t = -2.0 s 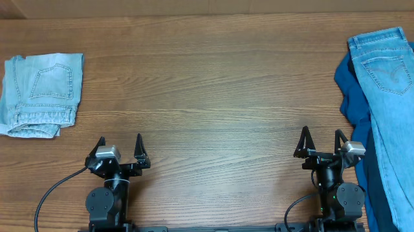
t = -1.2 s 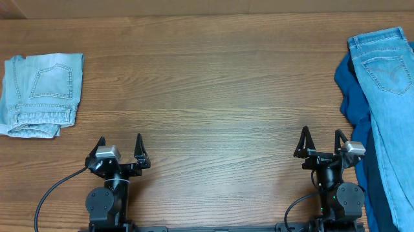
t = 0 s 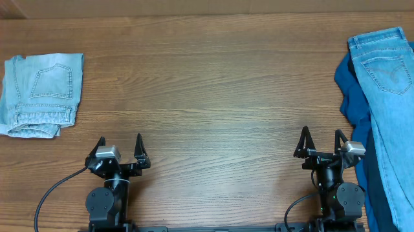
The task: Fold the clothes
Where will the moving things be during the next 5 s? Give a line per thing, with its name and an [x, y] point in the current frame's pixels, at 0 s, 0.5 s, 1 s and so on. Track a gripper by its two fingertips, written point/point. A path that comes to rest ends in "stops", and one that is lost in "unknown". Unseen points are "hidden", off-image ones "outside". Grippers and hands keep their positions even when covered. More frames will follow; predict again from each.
long blue jeans with frayed hems: [392, 116] [392, 116] [392, 116] [392, 116] [392, 116] [392, 116] [392, 116] [392, 115] [392, 113] [392, 112] [384, 95]
robot's right gripper: [305, 127]/[335, 131] [305, 127]/[335, 131] [305, 127]/[335, 131] [349, 112]/[385, 116] [372, 14]/[408, 33] [343, 30]/[375, 34] [347, 44]/[378, 44] [345, 48]/[371, 46] [351, 49]/[366, 47] [360, 38]/[361, 38] outside

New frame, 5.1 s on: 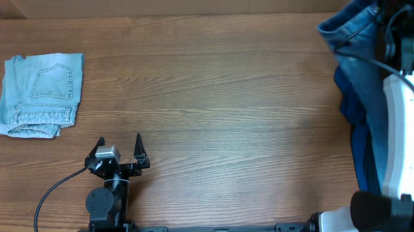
long blue jeans with frayed hems: [382, 90] [273, 97] [262, 117] [259, 116] [262, 115] [262, 115] [259, 116] [247, 122] [231, 128] [219, 135] [219, 139]
robot's left gripper: [104, 138]/[137, 134] [104, 138]/[137, 134] [100, 137]/[134, 133] [123, 121]/[157, 132] [148, 90]/[152, 91] [148, 82]/[156, 86] [154, 93]/[154, 94] [137, 114]/[137, 114] [118, 132]/[118, 132] [98, 137]/[111, 133] [79, 116]/[112, 107]
robot's right gripper: outside outside [176, 35]/[176, 35] [174, 32]/[174, 32] [186, 26]/[186, 26] [188, 24]/[188, 24] [188, 25]/[188, 25] [178, 32]/[178, 32] [151, 40]/[151, 40] [131, 59]/[145, 41] [147, 60]/[168, 38]

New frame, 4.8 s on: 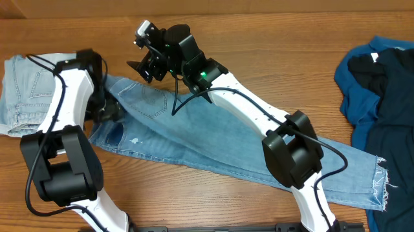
robot's left gripper: [86, 130]/[114, 121] [89, 100]/[119, 90] [110, 98]/[128, 90] [112, 100]/[131, 90] [110, 97]/[130, 86] [116, 99]/[136, 86] [116, 92]/[138, 78] [124, 87]/[125, 86] [121, 87]/[123, 86] [117, 88]/[120, 86] [115, 91]/[116, 91]
robot's right gripper: [131, 63]/[149, 41] [220, 71]/[249, 64] [262, 84]/[295, 85] [274, 85]/[309, 89] [274, 84]/[308, 87] [273, 79]/[307, 81] [272, 79]/[306, 81] [287, 87]/[315, 93] [311, 134]/[311, 134] [305, 158]/[306, 158] [304, 146]/[304, 146]

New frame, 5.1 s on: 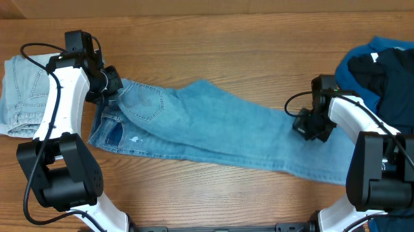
long blue jeans with frayed hems: [218, 130] [217, 125] [217, 124] [217, 124] [210, 120] stops
bright blue garment: [374, 119] [374, 119] [374, 119] [374, 119] [374, 119] [374, 119] [374, 119] [380, 119] [384, 119] stops
robot's left gripper: [114, 92]/[115, 91] [107, 91]/[108, 91] [106, 91]/[106, 91] [109, 90]/[109, 90] [102, 93]/[102, 92] [97, 97]/[100, 96] [97, 97]/[101, 95] [96, 97]/[101, 94] [100, 93]/[105, 91] stops
robot's right gripper: [301, 133]/[301, 133] [294, 101]/[294, 101] [344, 112]/[344, 112] [338, 132]/[338, 132] [306, 112]/[306, 112] [326, 87]/[326, 87] [345, 106]/[345, 106] [390, 99]/[390, 99] [352, 83]/[361, 93] [362, 88]/[377, 105] [337, 124]/[346, 135]

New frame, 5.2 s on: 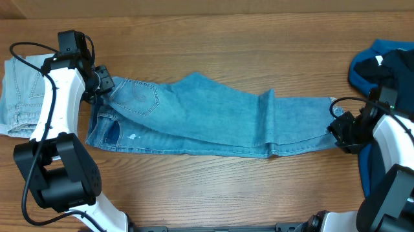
long blue jeans with frayed hems: [210, 120] [210, 120] [210, 120] [210, 120] [210, 120] [210, 120] [210, 118] [207, 110] [205, 103] [204, 101] [203, 99]
robot's left gripper: [98, 92]/[106, 88] [98, 92]/[107, 88] [98, 92]/[107, 88] [99, 92]/[105, 89] [99, 92]/[105, 89] [99, 91]/[105, 88] [102, 89]/[102, 89] [95, 65]/[95, 65] [93, 47]/[93, 47] [99, 46]/[99, 45] [92, 37]/[92, 37]
robot's right gripper: [327, 131]/[336, 143] [326, 127]/[334, 139] [324, 125]/[335, 141] [323, 126]/[334, 141] [327, 122]/[334, 134] [326, 123]/[333, 133] [329, 123]/[329, 123] [354, 76]/[354, 76] [361, 64]/[361, 64] [372, 56]/[372, 56] [350, 52]/[350, 52]

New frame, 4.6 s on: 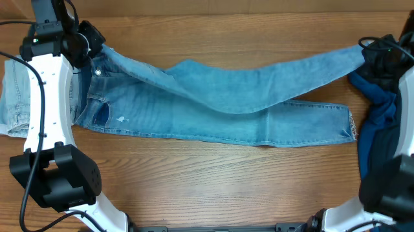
long blue jeans with frayed hems: [204, 101] [202, 99] [202, 94] [202, 93] [201, 92] [201, 92] [201, 92] [201, 92] [201, 92] [203, 99] [206, 115]
robot's left gripper: [97, 44]/[97, 44] [92, 35]/[92, 35] [99, 35]/[99, 35] [102, 53]/[111, 45] [78, 29]/[102, 14] [91, 56]/[91, 56] [103, 104]/[103, 104] [109, 118]/[109, 118] [116, 125]/[116, 125] [119, 141]/[119, 141] [117, 162]/[117, 162]
robot's right gripper: [369, 59]/[369, 59] [351, 50]/[351, 50] [338, 32]/[338, 32] [328, 34]/[329, 36] [321, 16]/[344, 34] [334, 27]/[354, 42] [343, 101]/[349, 106] [327, 111]/[327, 112] [316, 128]/[316, 128] [318, 141]/[318, 141] [327, 153]/[327, 153]

